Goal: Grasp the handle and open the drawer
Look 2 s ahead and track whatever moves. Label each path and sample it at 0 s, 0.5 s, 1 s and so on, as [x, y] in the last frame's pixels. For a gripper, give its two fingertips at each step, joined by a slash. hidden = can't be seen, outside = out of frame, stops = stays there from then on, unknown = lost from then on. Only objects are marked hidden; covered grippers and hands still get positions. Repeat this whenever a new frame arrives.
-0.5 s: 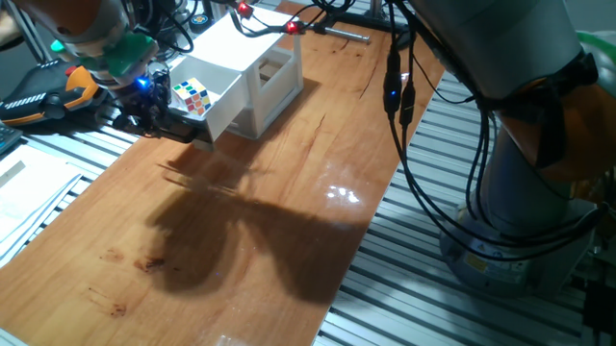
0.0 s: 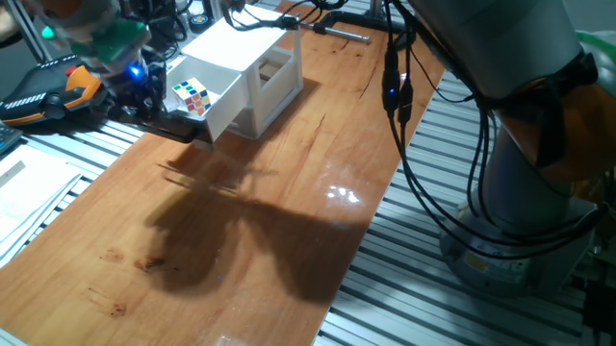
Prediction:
gripper: [156, 123]/[157, 122] [159, 109]/[159, 109] [167, 100]/[167, 100] [185, 90]/[185, 90] [197, 83]/[197, 83]

